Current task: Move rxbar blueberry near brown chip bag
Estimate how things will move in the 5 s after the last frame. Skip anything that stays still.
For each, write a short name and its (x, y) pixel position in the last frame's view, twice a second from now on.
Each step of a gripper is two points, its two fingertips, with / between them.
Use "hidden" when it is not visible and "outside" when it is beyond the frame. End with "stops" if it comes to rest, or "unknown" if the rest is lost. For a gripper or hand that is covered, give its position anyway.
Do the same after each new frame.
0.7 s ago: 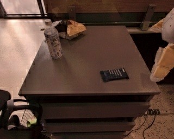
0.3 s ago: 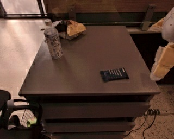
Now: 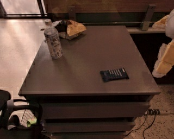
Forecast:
robot gripper with yellow fingers: (156, 75)/(153, 26) (151, 75)/(148, 33) (140, 77)/(136, 40) (135, 78)/(131, 43) (131, 80)/(126, 47) (129, 83)/(122, 51) (127, 86)/(119, 55) (124, 88)/(116, 59) (122, 86)/(114, 62) (118, 81)/(114, 67) (119, 78)/(116, 67)

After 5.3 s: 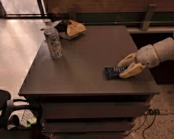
dark blue snack bar: (119, 72) (123, 60) (128, 47) (127, 38) (116, 35) (106, 31) (95, 31) (91, 32) (90, 32) (91, 35) (92, 39)
robot gripper with yellow fingers: (121, 76)/(119, 65) (125, 63)/(124, 54) (129, 50)/(129, 42) (128, 41)/(129, 33) (117, 38)/(119, 30) (105, 35)/(108, 27) (94, 34)/(97, 27) (91, 35)/(93, 28) (90, 35)/(93, 28) (89, 38)/(96, 24) (88, 40)/(98, 20)

